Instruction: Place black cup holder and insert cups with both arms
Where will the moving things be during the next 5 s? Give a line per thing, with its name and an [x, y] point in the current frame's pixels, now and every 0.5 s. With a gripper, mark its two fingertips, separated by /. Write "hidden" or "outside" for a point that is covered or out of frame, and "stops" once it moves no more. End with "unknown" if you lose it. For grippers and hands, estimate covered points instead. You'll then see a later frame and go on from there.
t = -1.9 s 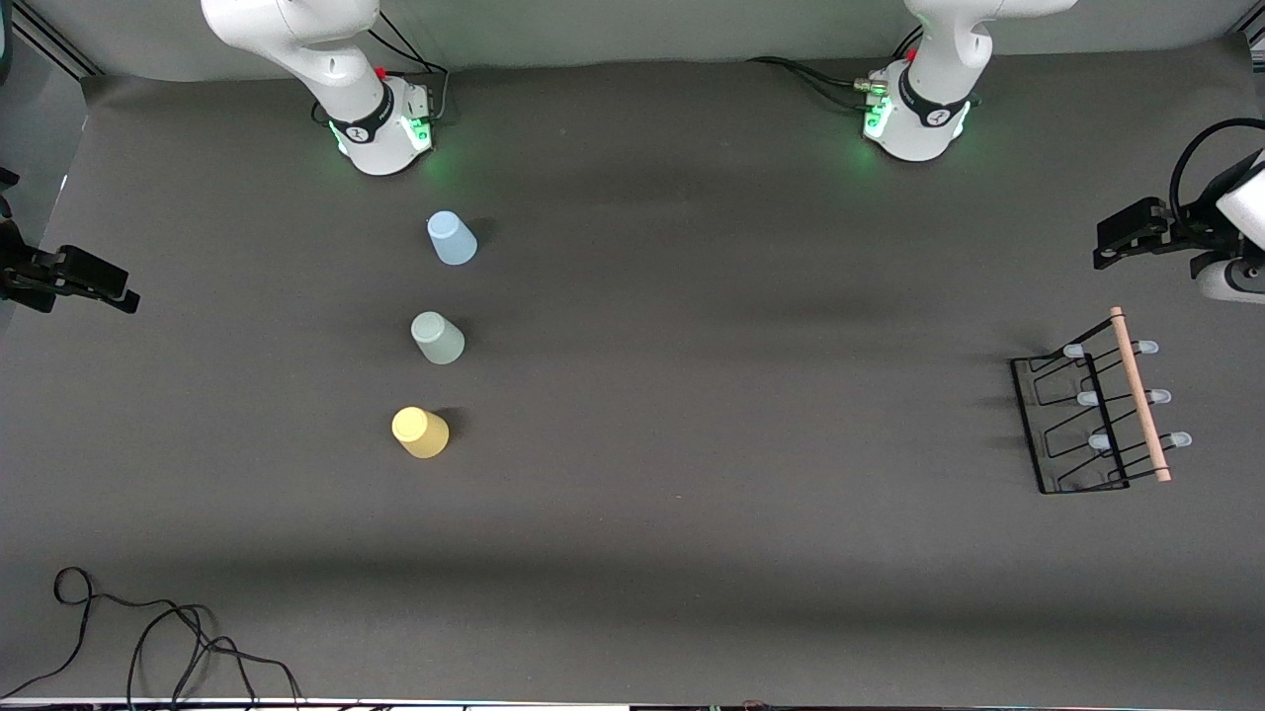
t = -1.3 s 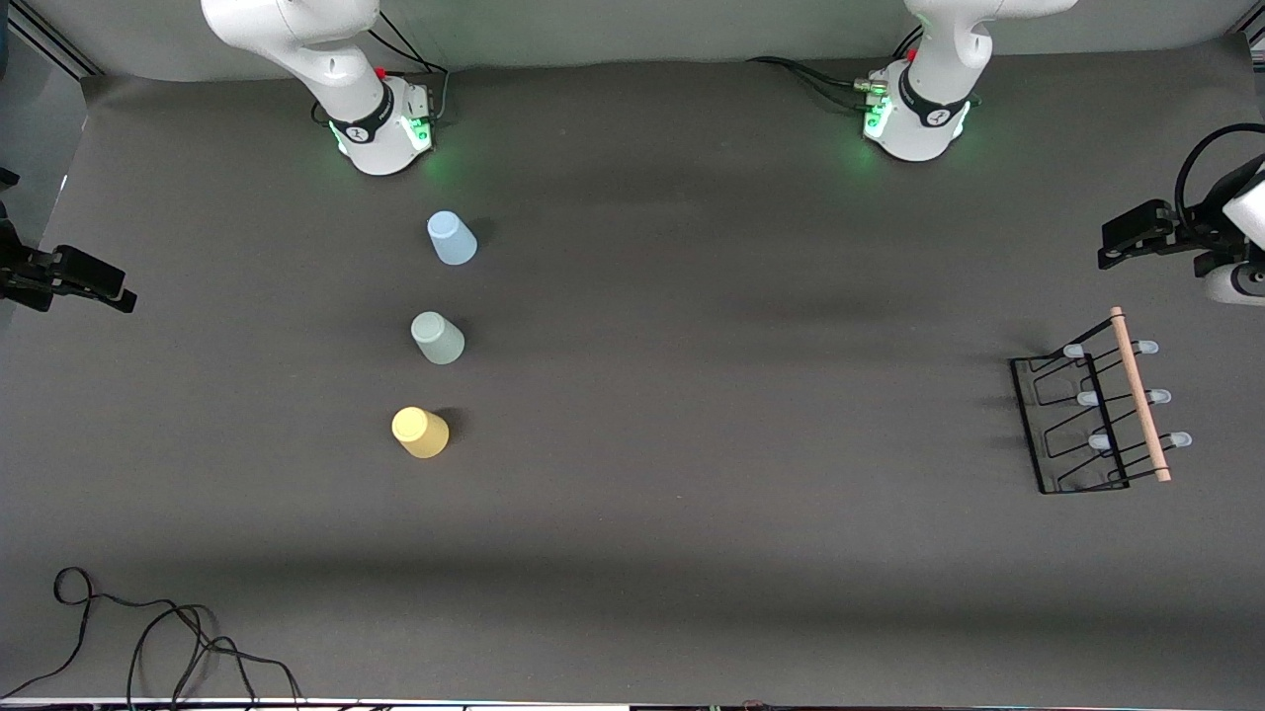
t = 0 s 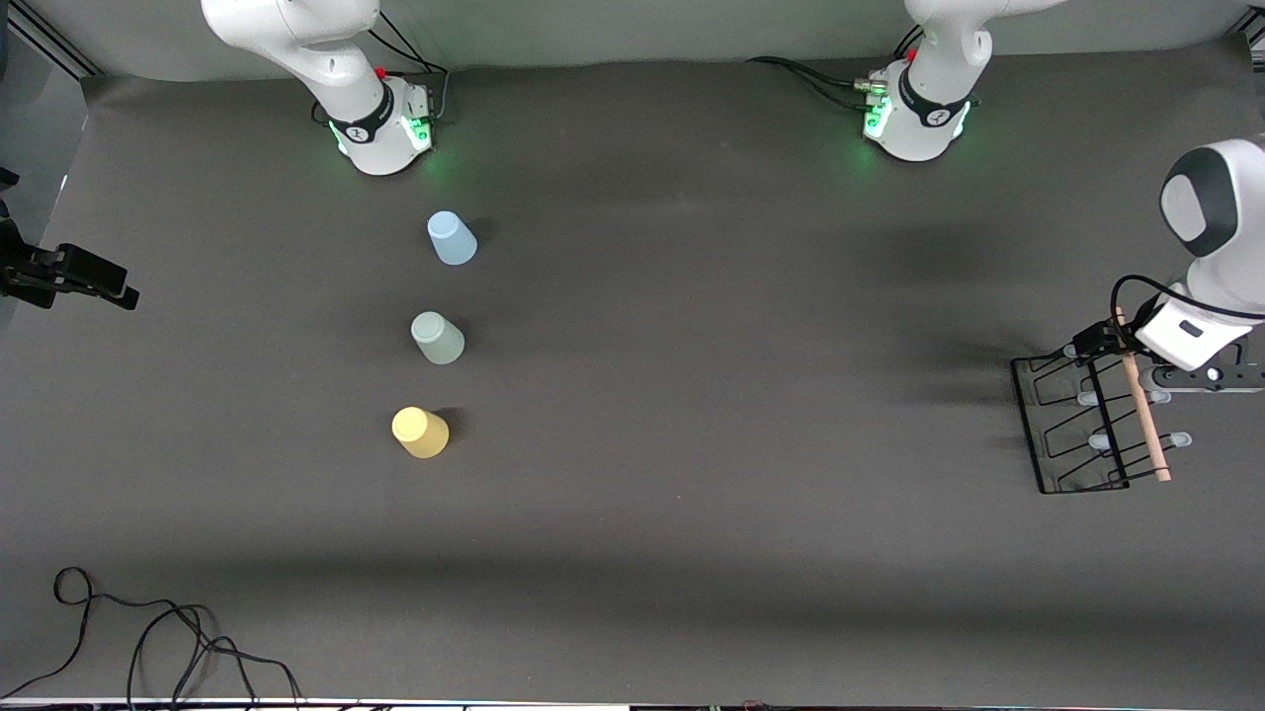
black wire cup holder with wooden handle: [1097, 409] [1097, 409] [1102, 406] [1067, 404] [921, 396] [761, 375] [629, 343] [581, 339] stops
robot's left gripper: [1084, 358]/[1152, 357] [1100, 359]/[1147, 359] [1121, 365]/[1133, 366] [1103, 356]/[1115, 357] [937, 345]/[948, 345] [711, 301]/[721, 300] [583, 269]/[593, 269] [563, 283]/[573, 283] [561, 285]/[571, 286] [534, 284]/[578, 286] [611, 293]/[673, 288]
robot's right gripper: [55, 300]/[132, 302] [54, 300]/[131, 302] [54, 300]/[131, 302] [54, 300]/[131, 302] [48, 299]/[124, 302] [45, 299]/[121, 302] [41, 296]/[118, 300] [42, 294]/[118, 298] [80, 291]/[151, 296] [220, 302]/[280, 318] [347, 326]/[398, 346]

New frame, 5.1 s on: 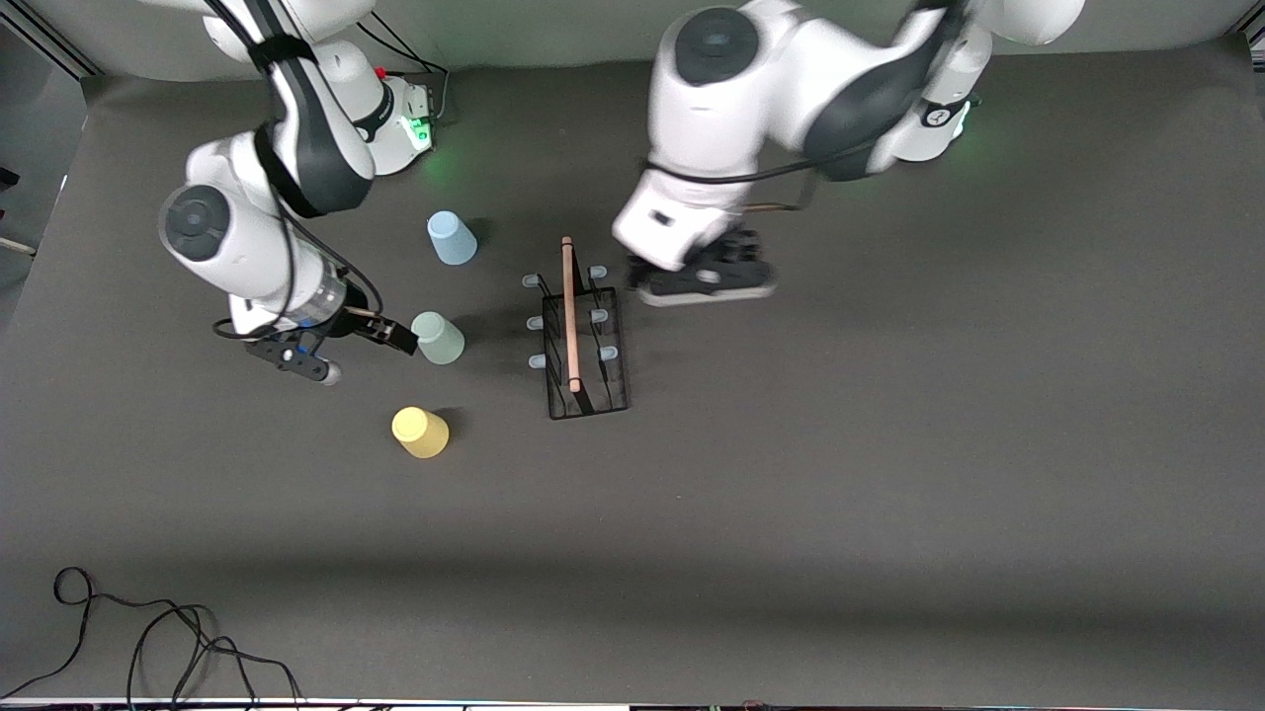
pale green cup: [437, 338] [437, 338] [435, 336] [424, 321] [413, 305] [452, 274] [511, 273] [530, 281] [538, 288] stops
robot's left gripper: [657, 300]/[722, 293] [884, 308]/[963, 297] [1041, 271]/[1126, 264] [1082, 246]/[1169, 245] [1117, 264]/[1202, 267] [1112, 277]/[1199, 278] [1109, 280]/[1193, 280] [1122, 280]/[1212, 279] [1107, 285]/[1196, 286] [1110, 305]/[1199, 307] [1109, 302]/[1198, 304]
robot's right gripper: [362, 329]/[410, 349] [393, 331]/[439, 347] [399, 329]/[442, 345] [408, 334]/[439, 345] [393, 312]/[426, 323] [416, 269]/[451, 283] [491, 270]/[526, 285] [511, 274]/[546, 288] [503, 271]/[548, 290] [440, 271]/[492, 292] [346, 353]/[399, 370]

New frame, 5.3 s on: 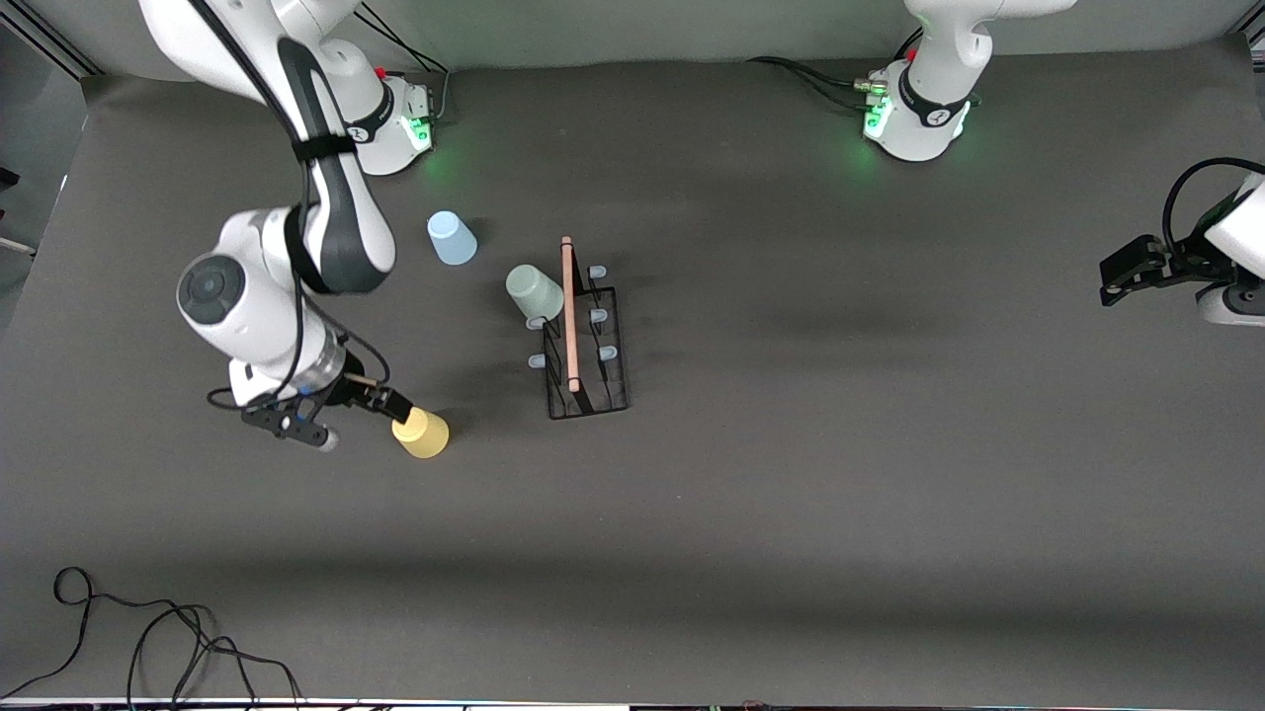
yellow cup: [419, 431] [419, 431] [420, 429] [420, 427] [421, 425] [419, 393] [447, 363] [510, 360] [529, 367] [539, 367] [544, 367]
robot's right gripper: [352, 403]/[401, 419] [362, 433]/[409, 450] [399, 438]/[445, 454] [393, 425]/[440, 436] [401, 425]/[435, 433] [371, 396]/[406, 403] [441, 350]/[477, 363] [491, 356]/[527, 372] [508, 362]/[544, 377] [485, 361]/[535, 383] [344, 326]/[406, 348]

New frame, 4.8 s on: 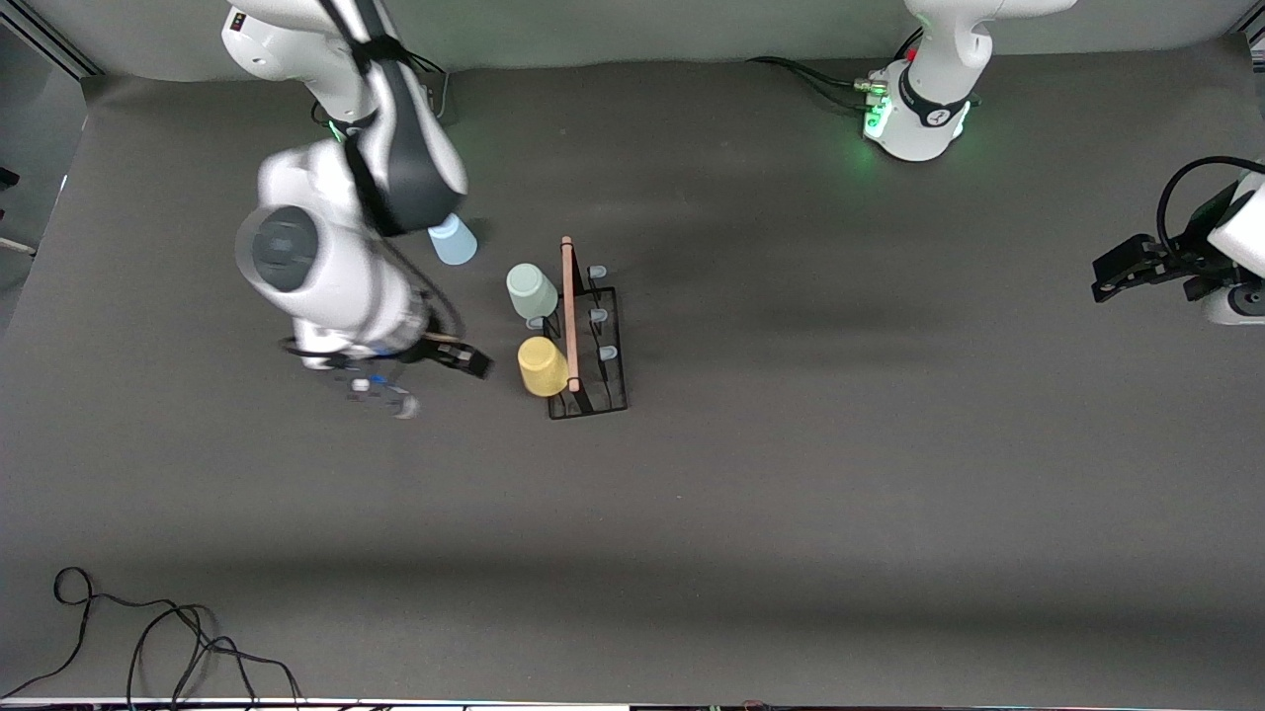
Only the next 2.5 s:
robot's right gripper: [428, 348]/[482, 371] [239, 308]/[306, 327] [144, 301]/[214, 315] [133, 308]/[203, 322] [98, 299]/[172, 307] [103, 294]/[173, 300]

